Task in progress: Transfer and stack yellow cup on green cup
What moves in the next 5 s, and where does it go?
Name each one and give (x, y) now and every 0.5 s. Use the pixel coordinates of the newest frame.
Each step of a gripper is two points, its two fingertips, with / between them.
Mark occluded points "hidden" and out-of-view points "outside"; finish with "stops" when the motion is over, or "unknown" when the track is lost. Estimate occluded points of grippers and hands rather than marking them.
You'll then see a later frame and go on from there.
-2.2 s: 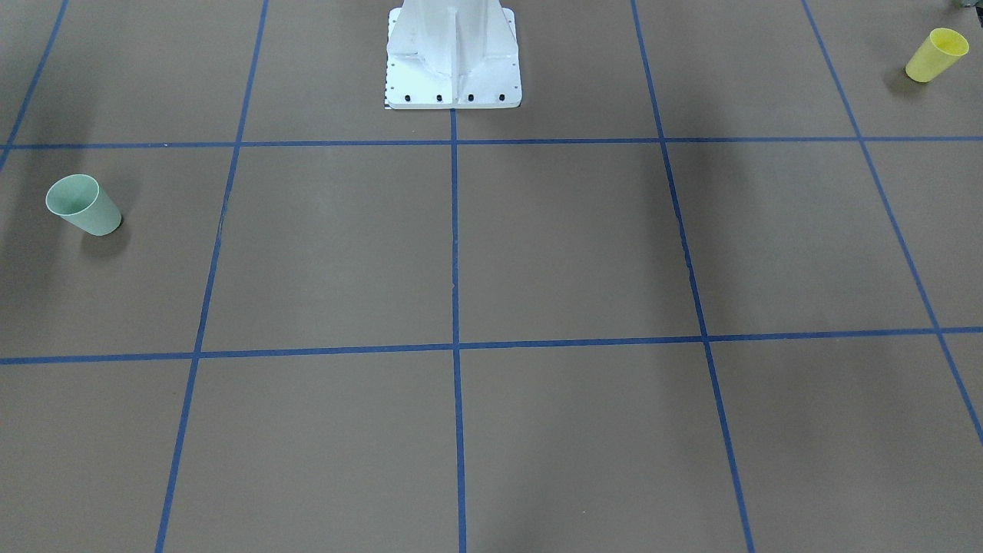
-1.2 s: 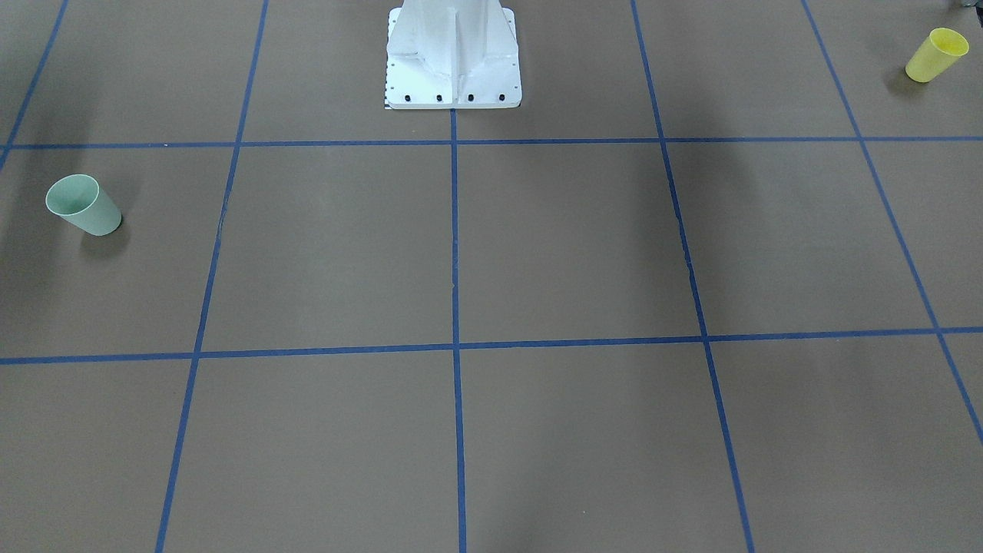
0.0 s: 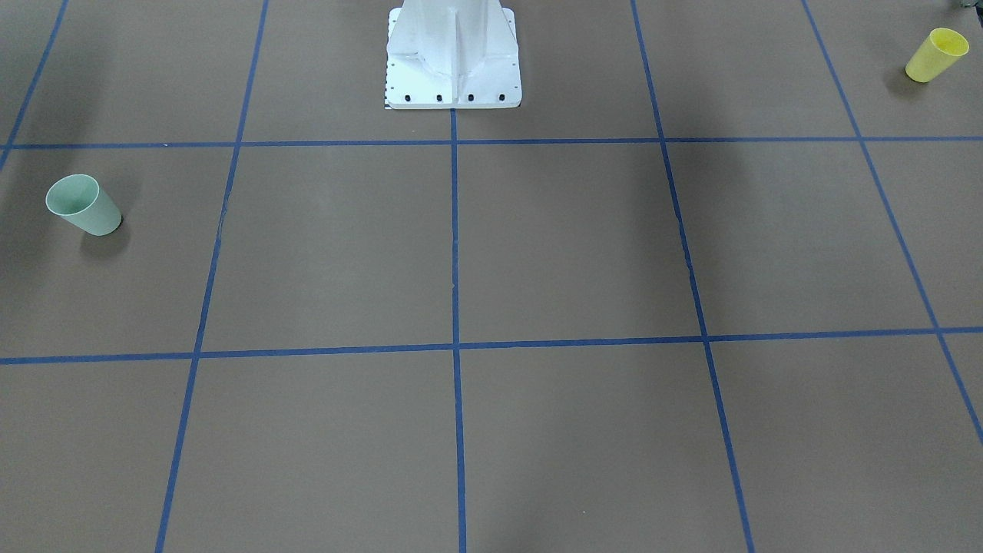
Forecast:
robot's left gripper: outside outside outside outside outside (970, 45)/outside (935, 44)/(971, 74) (922, 49)/(959, 75) (930, 49)/(967, 74) (921, 49)/(957, 72) (916, 45)/(952, 67)

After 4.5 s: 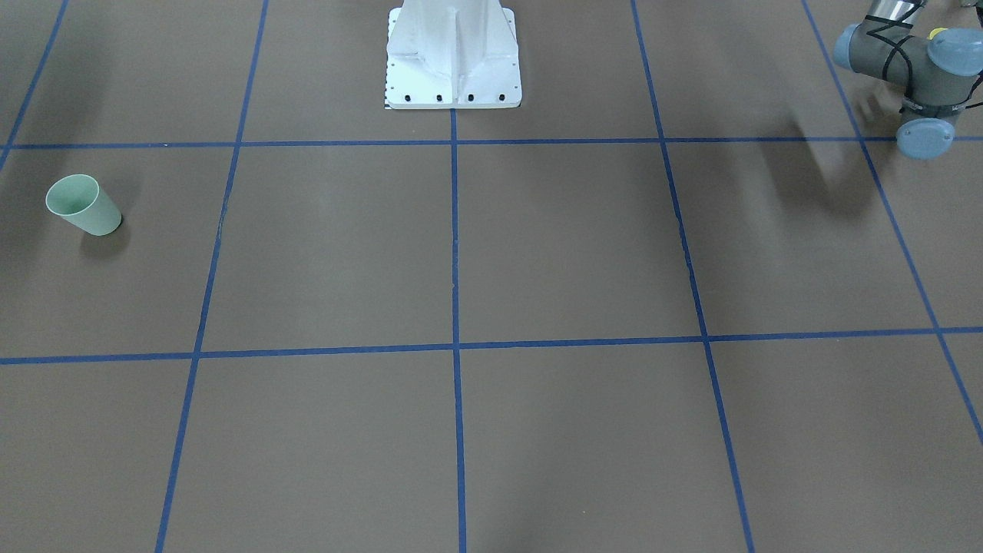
robot's left gripper: (919, 49)/(955, 72) (916, 45)/(952, 66) (923, 42)/(960, 63) (928, 41)/(962, 60) (934, 39)/(961, 55) (976, 8)/outside outside outside outside outside outside

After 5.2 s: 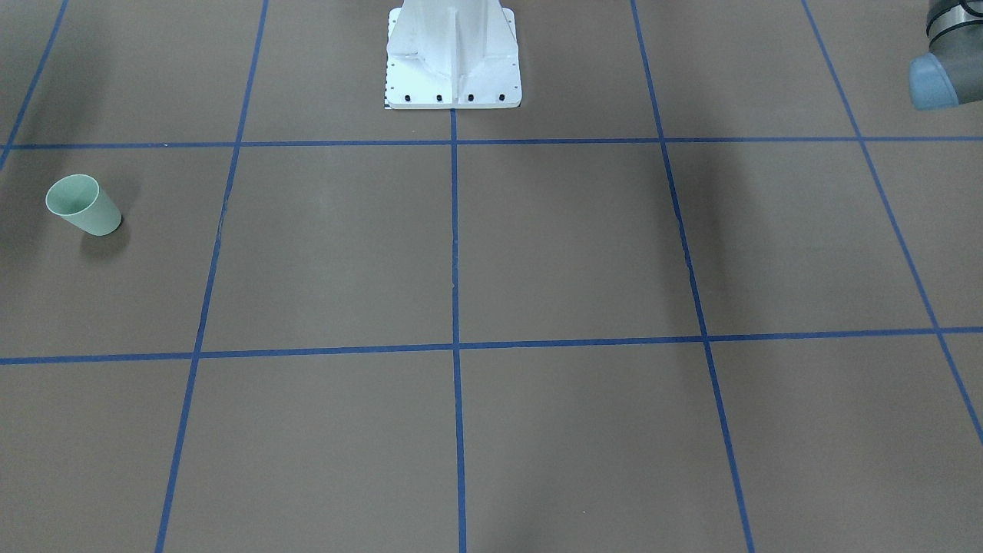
yellow cup: hidden hidden (576, 233) (506, 193) (475, 176) (471, 175) (485, 174) (498, 173) (498, 172) stops
robot's left gripper: outside outside/(959, 346) (640, 291)/(588, 255) (494, 216)/(462, 176) (479, 206)/(452, 167) (474, 203)/(452, 168) (480, 196)/(467, 161) (499, 201)/(486, 166) (499, 202)/(484, 164) (497, 199)/(482, 160) (494, 195)/(479, 157)
robot's right gripper: outside outside outside outside (176, 225)/(116, 262) (312, 196)/(249, 227) (400, 162)/(336, 192) (450, 163)/(386, 187) (473, 161)/(410, 185) (478, 161)/(416, 183) (479, 160)/(418, 183)

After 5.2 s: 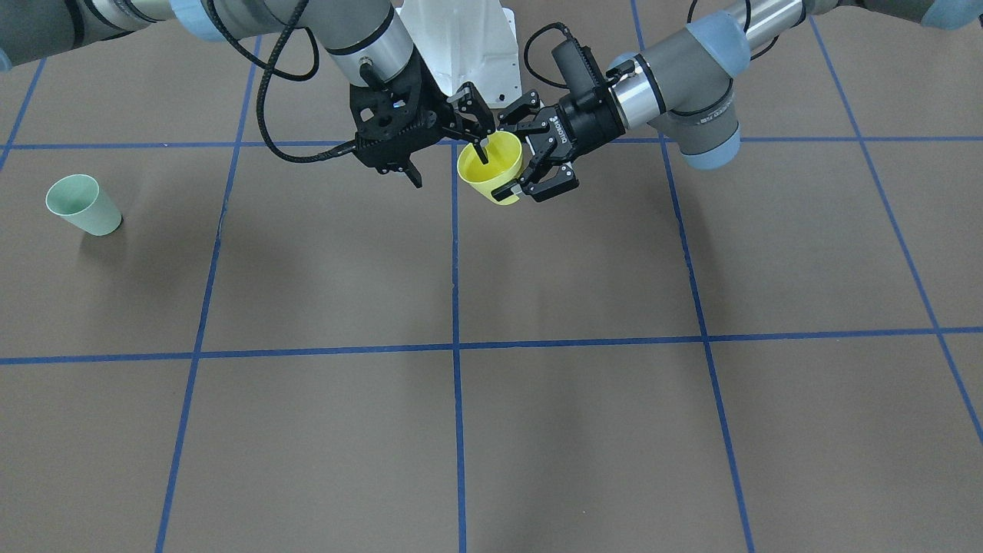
robot's right gripper: (482, 161)/(422, 183) (488, 163)/(440, 182) (483, 160)/(442, 180) (477, 166)/(446, 181) (469, 173)/(457, 178) (469, 173)/(461, 177) (471, 175)/(465, 178) (462, 182)/(462, 183) (458, 185)/(457, 185) (469, 170)/(444, 187) (471, 162)/(436, 186)

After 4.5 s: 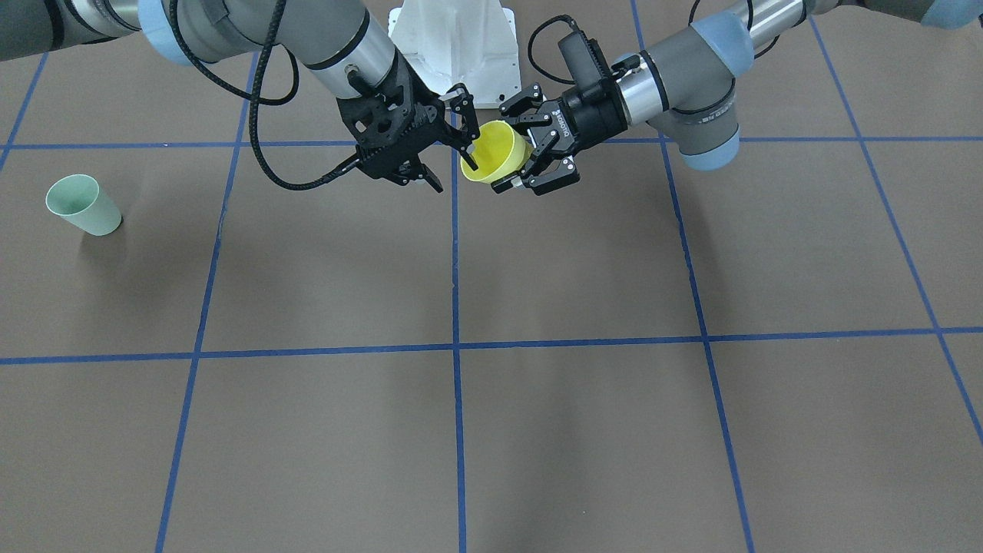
yellow cup: (495, 152) (493, 148) (491, 145) (491, 142) (493, 141) (495, 140) (483, 150) (455, 171) (426, 192) (296, 240) (167, 287)
robot's left gripper: (493, 187)/(479, 149) (491, 183)/(477, 145) (488, 181)/(474, 142) (487, 177)/(474, 138) (487, 175)/(474, 136) (486, 175)/(473, 135) (489, 176)/(473, 131) (494, 180)/(476, 127) (498, 186)/(480, 134) (524, 224)/(497, 171) (648, 309)/(601, 270)
robot's right gripper: (471, 169)/(442, 187) (471, 161)/(436, 185) (478, 153)/(449, 175) (481, 150)/(460, 167) (477, 153)/(468, 160) (477, 148)/(469, 155) (468, 155)/(466, 157) (456, 165)/(454, 167) (398, 206)/(395, 207) (237, 276)/(234, 277) (123, 301)/(119, 302)

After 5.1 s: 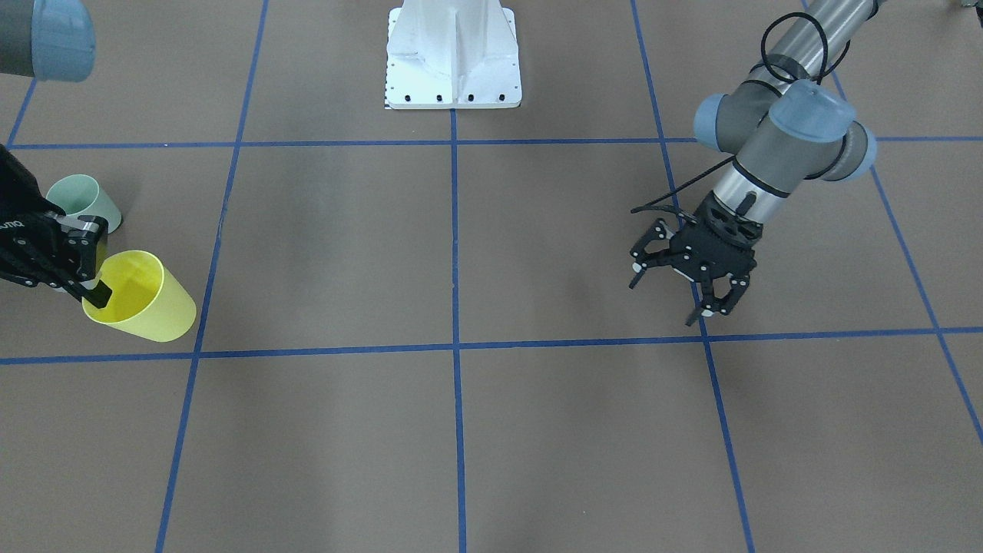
yellow cup: (141, 296) (78, 268) (21, 239) (28, 213) (36, 186) (43, 168) (46, 172) (50, 175) (61, 184) (74, 196) (74, 197)
robot's left gripper: (682, 321)/(631, 286) (864, 322)/(795, 299) outside outside outside stops
robot's right gripper: (108, 301)/(105, 301) (39, 281)/(36, 282) outside outside outside (20, 171)/(18, 171) (20, 171)/(17, 172) (20, 177)/(18, 178) (24, 181)/(22, 182) (30, 186)/(25, 186) (52, 189)/(3, 198)

